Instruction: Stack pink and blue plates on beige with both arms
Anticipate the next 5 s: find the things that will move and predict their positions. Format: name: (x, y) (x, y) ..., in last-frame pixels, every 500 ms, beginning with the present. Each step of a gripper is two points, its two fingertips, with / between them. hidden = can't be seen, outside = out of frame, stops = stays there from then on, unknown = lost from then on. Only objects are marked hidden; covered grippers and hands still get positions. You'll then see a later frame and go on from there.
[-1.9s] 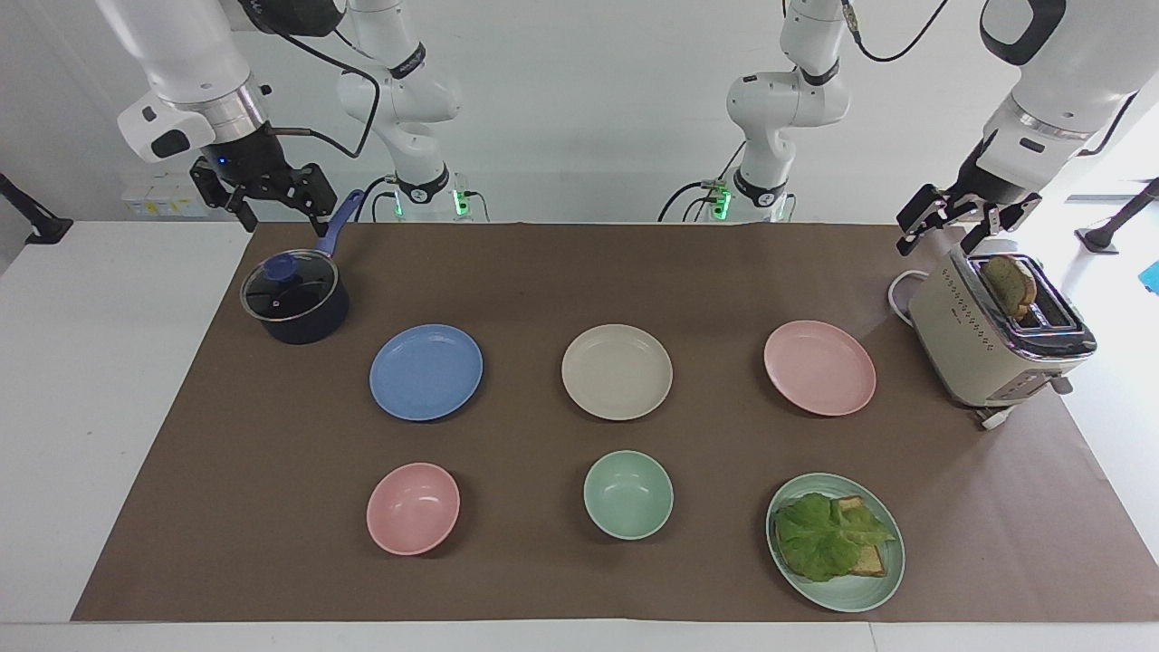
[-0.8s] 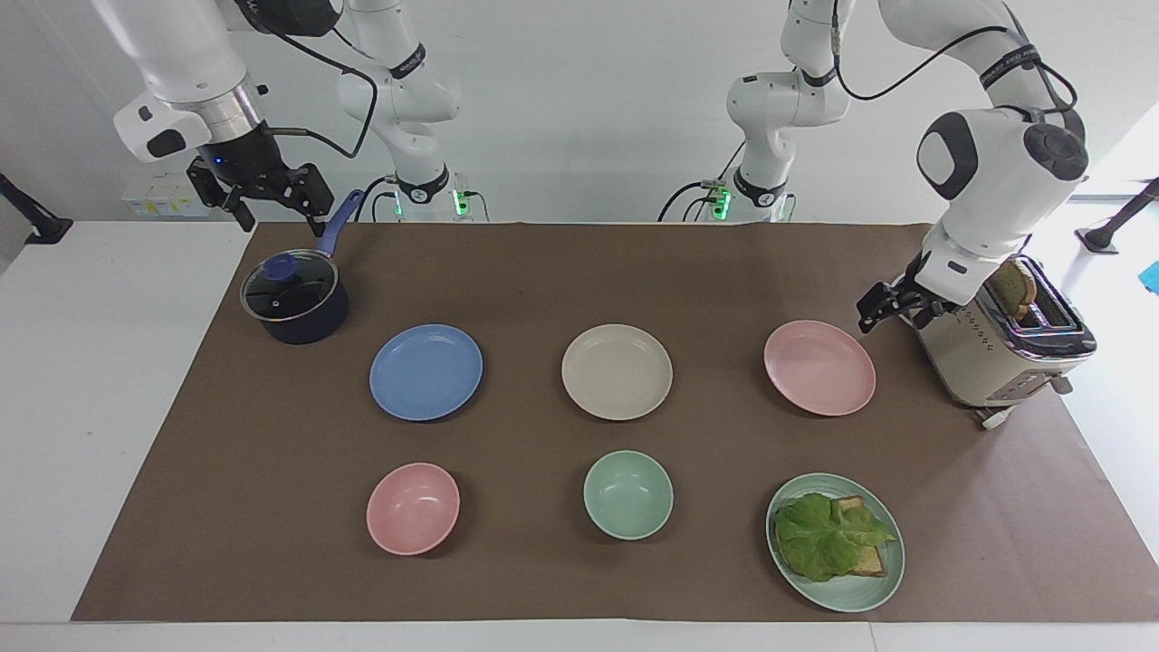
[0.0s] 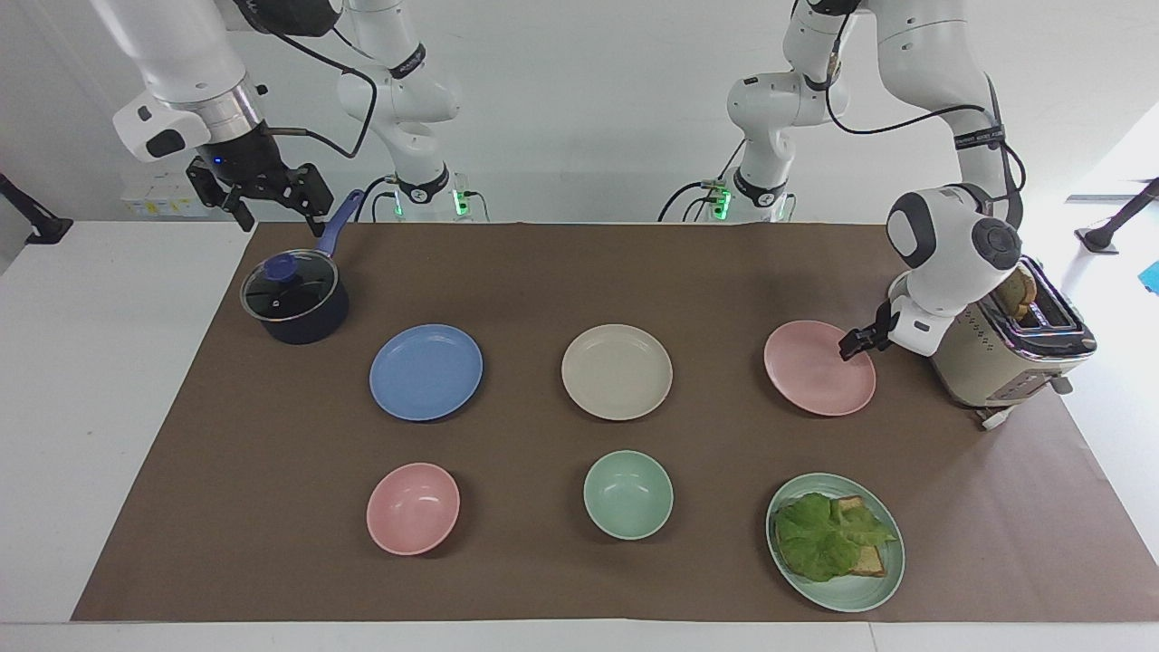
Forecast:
pink plate: (819, 368) (817, 368) (814, 363) (800, 345) (697, 335) (623, 340) (614, 361) stops
robot's left gripper: (846, 356)/(880, 346) (854, 348)/(863, 345) (853, 346)/(859, 344) (852, 325)/(854, 325) (748, 308)/(750, 307) (673, 323)/(675, 323) (661, 341)/(665, 340) (660, 344)/(696, 335) (794, 316)/(845, 310) (895, 277)/(952, 272) (899, 257)/(959, 253)
robot's right gripper: (251, 226)/(317, 232) (249, 226)/(315, 231) (249, 226)/(315, 231) (248, 226)/(314, 231) (248, 226)/(314, 231) (248, 226)/(314, 231) (248, 226)/(314, 231) (248, 226)/(314, 231) (247, 226)/(313, 231) (245, 229)/(311, 235) (254, 267)/(319, 272)

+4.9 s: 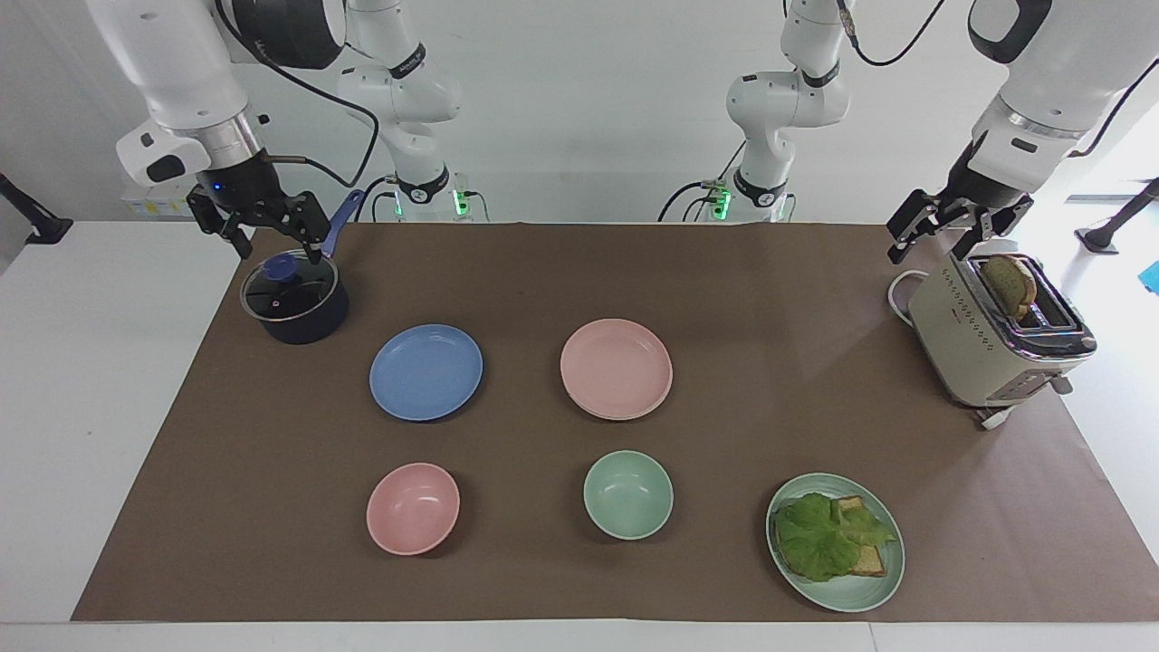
blue plate: (426, 371) (426, 371) (426, 371) (426, 371) (426, 376) (428, 381) (441, 374) (504, 358) (584, 353) (611, 354) (614, 357)
robot's right gripper: (248, 252)/(314, 258) (290, 318)/(348, 322) (322, 356)/(374, 359) (339, 371)/(388, 373) (361, 381)/(395, 379) (374, 383)/(377, 382) (379, 371)/(382, 371) (448, 358)/(451, 357) (528, 351)/(530, 351) (556, 351)/(558, 351) (560, 355)/(562, 355)

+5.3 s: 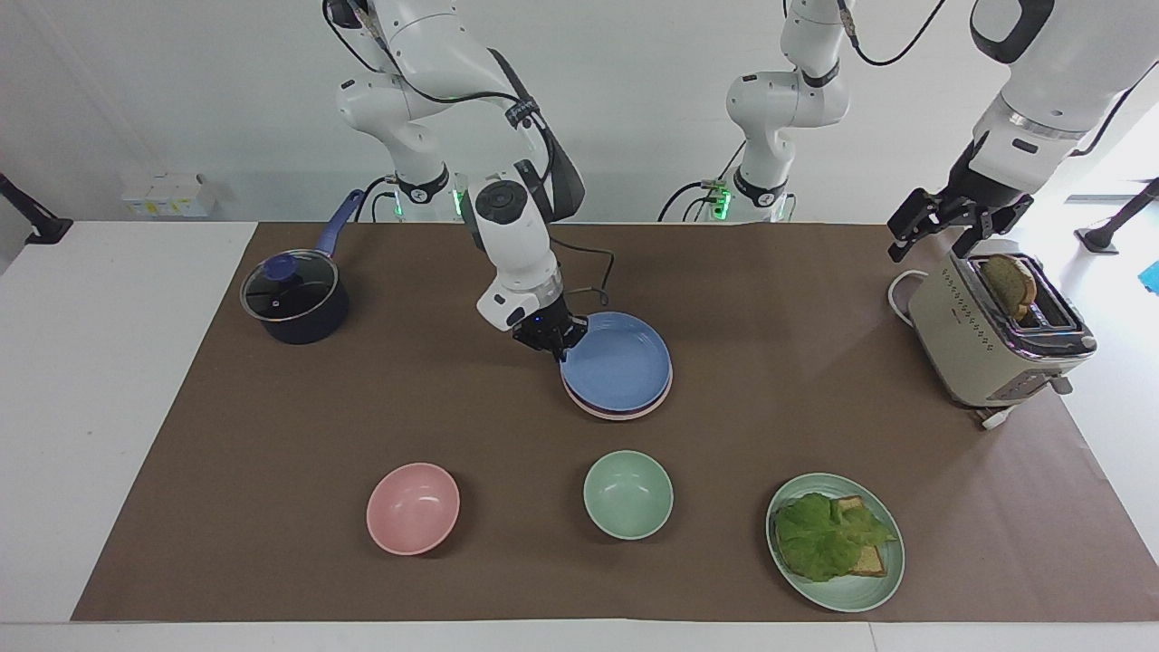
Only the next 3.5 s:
robot's right gripper: (560, 360)/(562, 359) (559, 360)/(562, 360) (539, 365)/(579, 361) (399, 334)/(452, 340) (276, 256)/(333, 265) (248, 225)/(312, 236) (250, 222)/(316, 231) (255, 221)/(321, 229)

